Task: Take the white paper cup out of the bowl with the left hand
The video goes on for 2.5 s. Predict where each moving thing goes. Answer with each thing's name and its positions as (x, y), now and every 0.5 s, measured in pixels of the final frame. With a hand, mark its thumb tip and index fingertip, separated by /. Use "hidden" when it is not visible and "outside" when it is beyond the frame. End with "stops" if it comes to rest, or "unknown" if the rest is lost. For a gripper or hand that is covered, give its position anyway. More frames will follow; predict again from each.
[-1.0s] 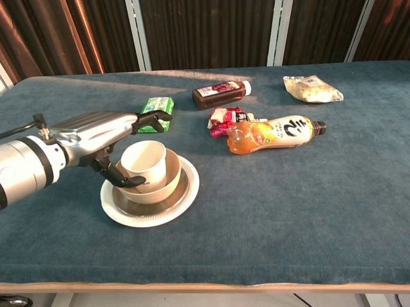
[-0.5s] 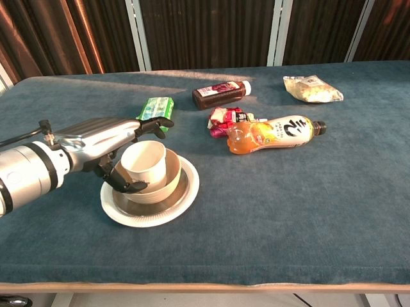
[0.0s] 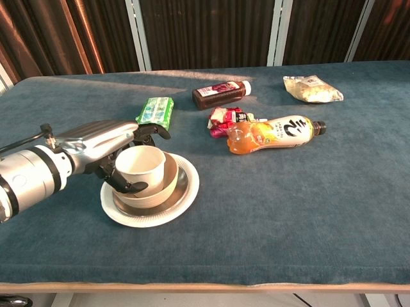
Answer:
white paper cup: (142, 170) (127, 151) (56, 147) (31, 161) (32, 164) (33, 164)
five-fingered robot hand: (147, 185)/(170, 138) (133, 161)/(154, 118) (62, 156)/(83, 115) (33, 171)/(53, 126) (19, 163)/(38, 106) outside

